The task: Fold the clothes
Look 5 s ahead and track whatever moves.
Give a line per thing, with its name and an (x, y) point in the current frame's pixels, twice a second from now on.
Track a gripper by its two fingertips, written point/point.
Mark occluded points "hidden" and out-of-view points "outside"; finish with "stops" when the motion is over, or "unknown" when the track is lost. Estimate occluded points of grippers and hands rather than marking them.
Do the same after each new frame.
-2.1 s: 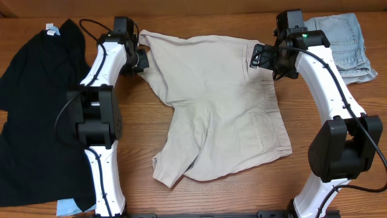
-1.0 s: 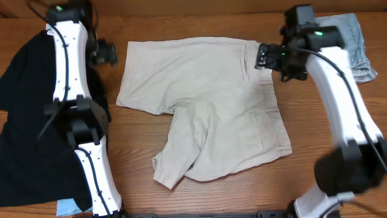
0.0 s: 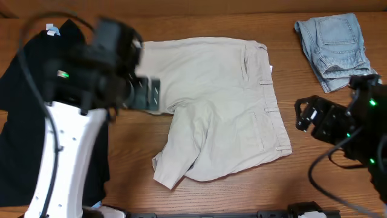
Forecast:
beige shorts: (212, 104) (212, 104) (212, 104) (212, 104) (212, 104) (212, 104) (212, 104) (212, 104) (212, 104) (208, 104) (200, 104)
robot's left gripper: (114, 93)/(153, 94) (156, 159)/(187, 168) (154, 167)/(185, 171) (142, 159)/(170, 155) (152, 170)/(173, 168) (156, 175)/(165, 174) (148, 172)/(168, 169) (153, 171)/(169, 168) (162, 168)/(162, 168) (140, 114)/(140, 114) (118, 112)/(118, 112)
robot's right gripper: (297, 103)/(331, 115) (286, 96)/(319, 109) (285, 95)/(318, 108) (285, 96)/(319, 107) (284, 95)/(318, 107) (284, 95)/(318, 107) (284, 95)/(318, 107) (284, 95)/(318, 107) (284, 95)/(318, 107) (284, 95)/(318, 106) (278, 90)/(312, 101)

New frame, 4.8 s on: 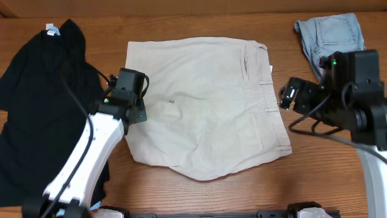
beige shorts: (204, 105) (195, 104) (192, 104) (192, 104) (194, 102) (215, 94) stops
robot's left gripper: (126, 113)/(126, 113) (103, 108)/(114, 104) (101, 83)/(132, 76) (103, 76)/(135, 71) (104, 74)/(136, 69) (112, 67)/(143, 64) (100, 82)/(135, 75) (140, 146)/(167, 143) (152, 164)/(171, 161) (152, 146)/(167, 142) (158, 146)/(159, 146)
robot's right gripper: (281, 93)/(315, 105) (275, 81)/(308, 93) (252, 77)/(279, 82) (230, 96)/(251, 97) (242, 85)/(260, 88) (257, 75)/(277, 81) (288, 47)/(319, 63) (295, 77)/(327, 96) stops

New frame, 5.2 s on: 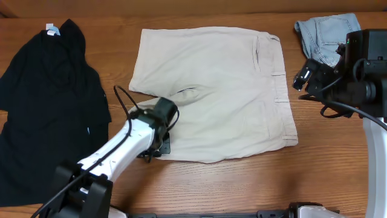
beige shorts: (213, 94) (211, 96) (211, 96) (211, 96) (211, 96) (211, 96) (210, 96) (210, 95) (214, 90) (219, 85) (217, 87)
robot's left gripper: (152, 153)/(152, 153) (138, 149)/(158, 149) (146, 140)/(169, 137) (146, 151)/(166, 145) (143, 172)/(158, 164) (143, 164)/(152, 156) (147, 163)/(147, 163) (149, 160)/(149, 160) (142, 121)/(142, 121) (127, 105)/(127, 105) (131, 92)/(131, 92)
robot's right gripper: (296, 78)/(327, 97) (288, 96)/(319, 114) (284, 115)/(310, 138) (277, 131)/(300, 154) (276, 131)/(299, 154) (276, 128)/(298, 151) (272, 133)/(292, 155) (274, 147)/(277, 151) (285, 146)/(285, 146) (300, 143)/(300, 143) (300, 127)/(300, 128)

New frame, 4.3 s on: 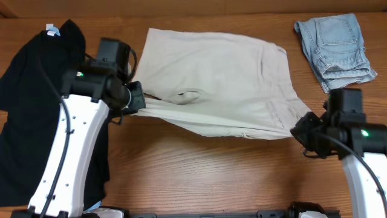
beige shorts: (220, 85) (217, 86) (215, 88) (214, 88) (214, 88) (214, 88) (213, 88) (206, 89) (204, 93) (207, 101) (210, 109)
robot's left gripper: (131, 106)/(132, 106) (126, 104)/(127, 104) (139, 72)/(139, 72) (139, 51)/(151, 48) (130, 58)/(157, 53) (137, 54)/(165, 57) (144, 63)/(170, 67) (152, 65)/(175, 68) (153, 74)/(174, 76) (157, 79)/(172, 82) (171, 83)/(172, 83)
robot's right gripper: (297, 134)/(297, 134) (301, 144)/(301, 145) (295, 95)/(295, 95) (281, 74)/(293, 83) (283, 74)/(306, 90) (283, 85)/(307, 98) (273, 95)/(296, 106) (265, 99)/(270, 102) (264, 104)/(265, 105) (275, 122)/(276, 123) (276, 118)/(277, 119)

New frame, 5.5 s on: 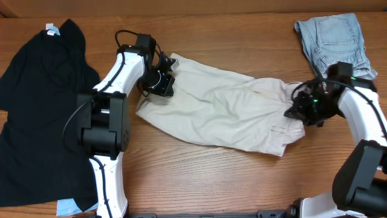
beige shorts: (220, 107) (229, 104) (239, 101) (240, 101) (221, 94) (189, 85) (199, 88) (220, 99) (232, 105) (231, 104) (226, 103)
robot's left gripper: (173, 94)/(173, 94) (183, 93)/(183, 93) (190, 95)/(190, 95) (194, 94)/(194, 94) (194, 93)/(194, 93) (194, 94)/(194, 94) (172, 69)/(172, 69) (177, 65)/(177, 65) (180, 78)/(180, 78) (180, 85)/(180, 85) (176, 87)/(176, 87)
robot's right gripper: (286, 115)/(287, 116) (294, 112)/(295, 112) (302, 98)/(303, 98) (306, 99)/(308, 100) (267, 72)/(268, 72) (215, 66)/(217, 66) (262, 90)/(263, 90) (288, 97)/(289, 97) (292, 95)/(293, 95) (290, 92)/(291, 92) (286, 89)/(287, 89)

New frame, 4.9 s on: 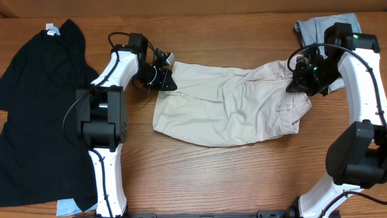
beige shorts: (230, 104) (211, 103) (200, 103) (198, 104) (198, 104) (198, 105) (211, 111) (240, 101) (247, 99) stops
robot's left gripper: (176, 88)/(176, 88) (177, 87)/(177, 87) (177, 87)/(177, 87) (161, 67)/(170, 65) (137, 41)/(154, 36) (137, 41)/(155, 36) (132, 43)/(154, 37) (131, 43)/(154, 37) (131, 43)/(154, 37) (131, 44)/(155, 38) (127, 46)/(152, 40)
robot's right gripper: (289, 91)/(290, 91) (241, 81)/(243, 81) (199, 84)/(200, 84) (182, 85)/(195, 87) (198, 91)/(216, 95) (195, 117)/(214, 121) (214, 119)/(234, 125) (255, 98)/(275, 104) (232, 80)/(244, 84) (215, 91)/(216, 91) (220, 103)/(230, 106)

